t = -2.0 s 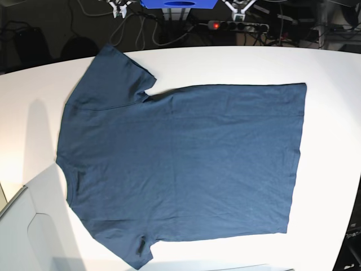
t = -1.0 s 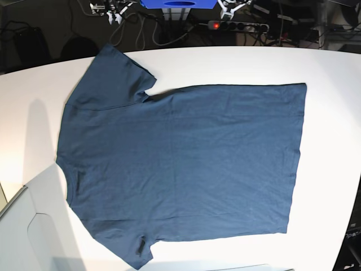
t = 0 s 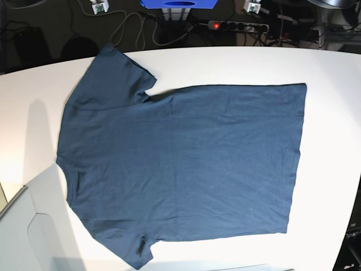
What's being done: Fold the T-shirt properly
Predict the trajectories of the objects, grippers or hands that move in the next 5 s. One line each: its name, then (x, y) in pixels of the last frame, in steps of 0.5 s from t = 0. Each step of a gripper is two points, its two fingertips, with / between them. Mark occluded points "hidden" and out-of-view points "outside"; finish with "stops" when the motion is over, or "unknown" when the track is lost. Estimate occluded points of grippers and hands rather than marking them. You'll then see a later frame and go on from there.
robot's left gripper: outside (283, 33)/(283, 33) (322, 66)/(308, 67) (337, 79)/(326, 83) (319, 90)/(308, 93) (311, 89)/(300, 92) (319, 85)/(309, 89) (312, 89)/(302, 92) (307, 89)/(306, 90) stops
robot's right gripper: outside (97, 24)/(97, 24) (94, 60)/(93, 60) (108, 63)/(92, 68) (109, 61)/(92, 67) (109, 59)/(93, 65) (109, 59)/(93, 65) (115, 57)/(98, 63) (104, 66)/(87, 70) (100, 67)/(84, 71) (100, 70)/(85, 73)

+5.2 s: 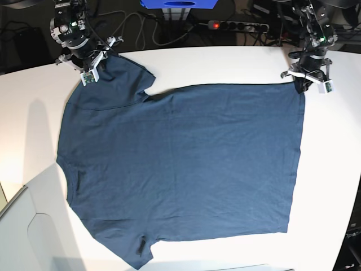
dark blue T-shirt: (174, 157) (175, 154) (176, 147) (175, 143) (174, 145) (177, 164) (179, 172) (178, 175) stops
robot's left gripper: (306, 87)/(305, 88) (306, 83)/(305, 83) (307, 73)/(306, 73) (308, 74)/(307, 74) (318, 93)/(317, 93) (315, 111)/(315, 112) (321, 136)/(320, 136) (316, 140)/(315, 141) (309, 144)/(309, 144) (311, 148)/(310, 149) (316, 157)/(316, 157)
robot's right gripper: (96, 71)/(91, 73) (92, 68)/(92, 69) (78, 68)/(77, 68) (81, 60)/(80, 60) (77, 89)/(76, 89) (71, 143)/(70, 143) (75, 174)/(74, 174) (75, 183)/(75, 183) (75, 188)/(74, 188) (77, 185)/(76, 185) (77, 185)/(76, 185)

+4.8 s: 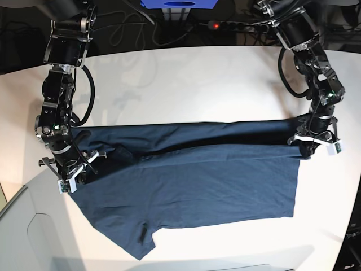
dark blue T-shirt: (178, 177) (179, 177) (179, 177) (179, 177) (179, 177) (180, 176) (180, 176) (179, 178) (177, 184) (174, 186) (175, 176)
robot's left gripper: (313, 155)/(312, 155) (317, 161)/(316, 161) (325, 159)/(314, 165) (318, 128)/(309, 135) (310, 127)/(301, 133) (306, 126)/(305, 127) (306, 126)/(305, 126) (306, 125)/(305, 126) (319, 148)/(318, 149) (322, 163)/(321, 163) (319, 150)/(318, 150)
robot's right gripper: (77, 185)/(76, 185) (79, 187)/(73, 187) (81, 187)/(68, 187) (76, 167)/(63, 168) (61, 165)/(48, 166) (61, 155)/(48, 155) (61, 143)/(50, 142) (58, 143)/(57, 143) (48, 172)/(46, 172) (44, 192)/(42, 192) (48, 169)/(46, 169)

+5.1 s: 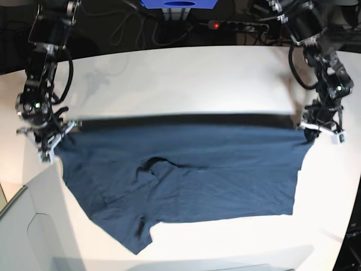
dark blue T-shirt: (175, 174) (176, 151) (175, 127) (175, 117) stops
robot's left gripper: (317, 139)/(316, 140) (314, 106)/(313, 107) (315, 78)/(313, 79) (311, 65)/(310, 65) (316, 61)/(305, 64) (348, 92)/(338, 97) (333, 159)/(322, 164) (309, 165)/(298, 169) (302, 165)/(302, 165) stops
robot's right gripper: (52, 150)/(50, 150) (53, 114)/(51, 114) (45, 93)/(43, 93) (46, 85)/(44, 85) (53, 80)/(35, 84) (50, 111)/(24, 115) (57, 137)/(30, 141) (59, 132)/(33, 136) (56, 157)/(31, 158) (91, 199)/(68, 199) (96, 188)/(77, 188)

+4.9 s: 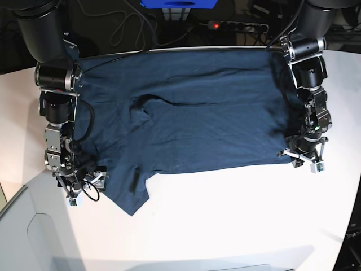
dark blue T-shirt: (174, 115) (174, 115) (174, 115) (174, 115) (174, 114) (176, 111) (176, 104) (174, 99) stops
robot's left gripper: (302, 163)/(301, 163) (300, 163)/(300, 163) (297, 160)/(296, 160) (300, 166)/(300, 166) (305, 157)/(304, 158) (312, 155)/(311, 155) (320, 151)/(319, 151) (319, 129)/(318, 129) (318, 126)/(317, 126) (316, 125)/(315, 126) (315, 123)/(314, 123)
robot's right gripper: (96, 190)/(75, 189) (93, 185)/(92, 185) (92, 179)/(92, 179) (87, 184)/(86, 184) (84, 177)/(83, 177) (74, 171)/(73, 171) (66, 164)/(65, 164) (59, 144)/(59, 144) (62, 139)/(61, 139) (87, 151)/(67, 153) (91, 146)/(71, 148)

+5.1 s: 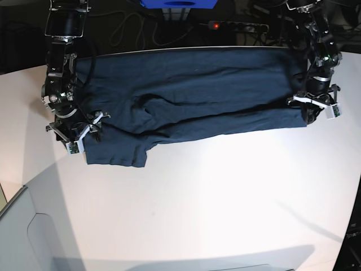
dark blue T-shirt: (173, 98) (173, 98) (175, 96) (177, 95) (176, 95) (176, 95) (176, 95) (176, 95) (176, 94) (177, 93) (178, 91)
robot's left gripper: (315, 123)/(314, 123) (315, 123)/(314, 123) (316, 123)/(315, 124) (319, 134)/(318, 134) (318, 126)/(318, 126) (319, 126)/(318, 126) (317, 123)/(316, 124) (317, 123)/(317, 123) (319, 124)/(318, 124) (320, 125)/(319, 125) (324, 126)/(323, 126)
robot's right gripper: (92, 145)/(76, 148) (93, 141)/(93, 141) (90, 150)/(90, 150) (74, 139)/(73, 139) (76, 132)/(73, 133) (87, 124)/(67, 128) (97, 118)/(78, 125) (90, 123)/(85, 125) (85, 130)/(84, 130) (84, 130)/(83, 131) (78, 121)/(78, 122)

